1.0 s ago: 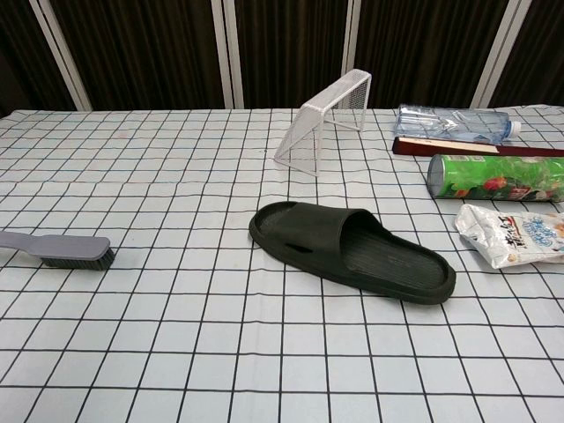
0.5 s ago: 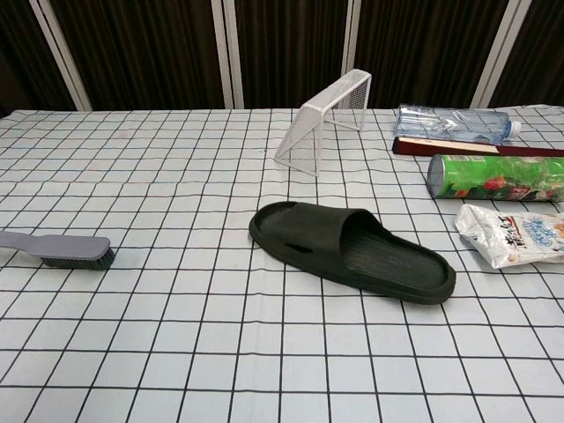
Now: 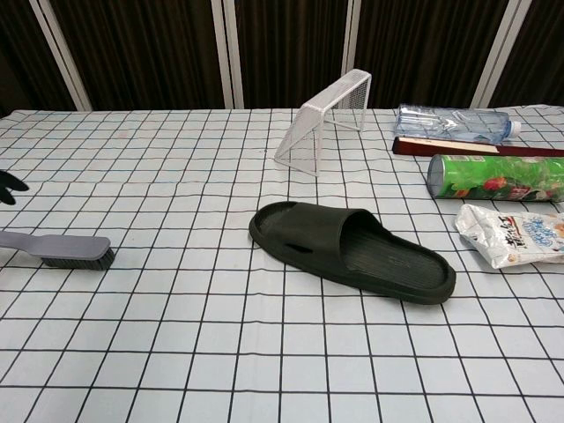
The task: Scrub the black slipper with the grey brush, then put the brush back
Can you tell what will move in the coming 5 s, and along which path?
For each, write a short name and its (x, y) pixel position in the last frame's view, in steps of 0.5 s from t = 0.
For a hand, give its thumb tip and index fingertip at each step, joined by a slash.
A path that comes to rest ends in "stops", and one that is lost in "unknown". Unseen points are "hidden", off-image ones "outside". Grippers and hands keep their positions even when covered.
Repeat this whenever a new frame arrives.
grey brush: (55, 249) (55, 249) (55, 249) (55, 250) (55, 246) (72, 221) (126, 180) (198, 165) (257, 178) (280, 187) (271, 193)
left robot hand: (0, 249)/(28, 188) (37, 256)/(69, 206) (55, 265)/(83, 223) (68, 264)/(88, 236) (74, 258)/(90, 233) (96, 231)/(109, 207) (157, 189)/(168, 168) (230, 173)/(240, 154) (285, 187)/(295, 167) (307, 197)/(317, 177) (297, 203)/(308, 183)
right robot hand: outside outside outside outside outside outside (519, 297)/(474, 232) (441, 336)/(382, 275) (427, 355)/(369, 297) (424, 365)/(365, 306) (419, 366)/(360, 308)

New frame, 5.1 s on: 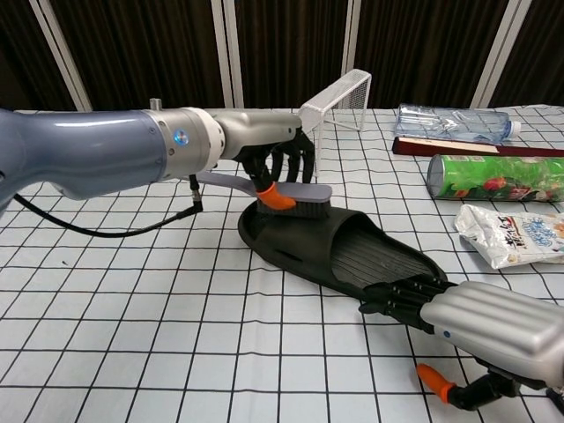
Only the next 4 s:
grey brush: (269, 194) (260, 198) (306, 194) (261, 195) (226, 178) (169, 176) (87, 224) (80, 256) (88, 263)
left robot hand: (295, 204)/(307, 184) (289, 209)/(301, 189) (334, 204)/(347, 182) (287, 206)/(301, 185) (251, 187)/(266, 166) (193, 182)/(211, 159) (108, 232)/(129, 208) (101, 275)/(133, 223) (115, 294)/(162, 204)
right robot hand: (418, 367)/(359, 308) (415, 375)/(355, 315) (413, 370)/(354, 313) (413, 372)/(354, 314) (425, 358)/(362, 299) (492, 293)/(431, 226) (562, 234)/(512, 156) outside outside

